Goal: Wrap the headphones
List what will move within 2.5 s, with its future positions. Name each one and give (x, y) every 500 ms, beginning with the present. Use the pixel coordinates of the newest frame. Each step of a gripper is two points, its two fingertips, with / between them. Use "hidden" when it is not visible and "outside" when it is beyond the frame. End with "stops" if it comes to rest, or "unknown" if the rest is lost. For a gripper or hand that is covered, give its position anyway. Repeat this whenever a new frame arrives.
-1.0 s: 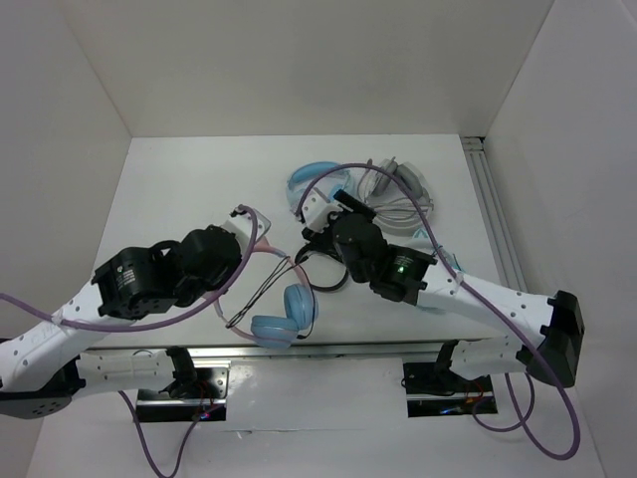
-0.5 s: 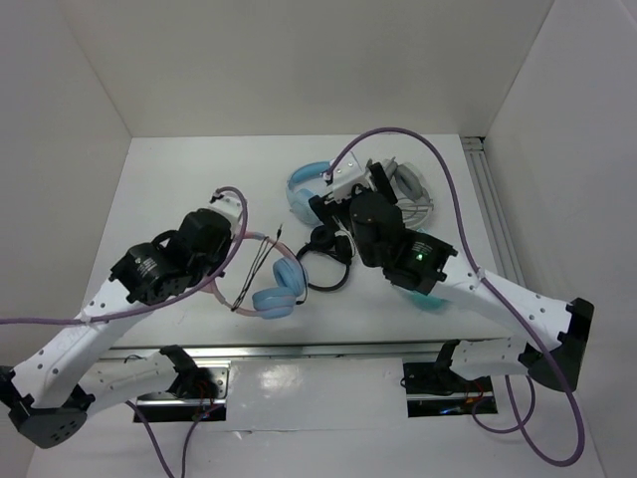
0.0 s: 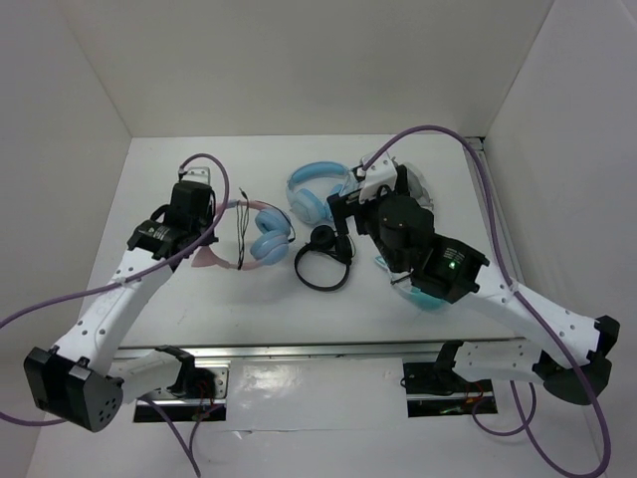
pink and blue cat-ear headphones with black cable: (245, 235) (245, 244) (244, 257) stops
robot's left gripper: (201, 230)/(206, 230) (202, 246)/(207, 245) (206, 268)/(210, 267) (206, 276)/(221, 266) (189, 240)/(216, 221) (165, 285)/(195, 281)
robot's right gripper: (336, 201)/(376, 184) (328, 211)/(368, 191) (326, 215)/(365, 194) (328, 219)/(367, 197) (330, 223)/(370, 207) (356, 253)/(393, 242)

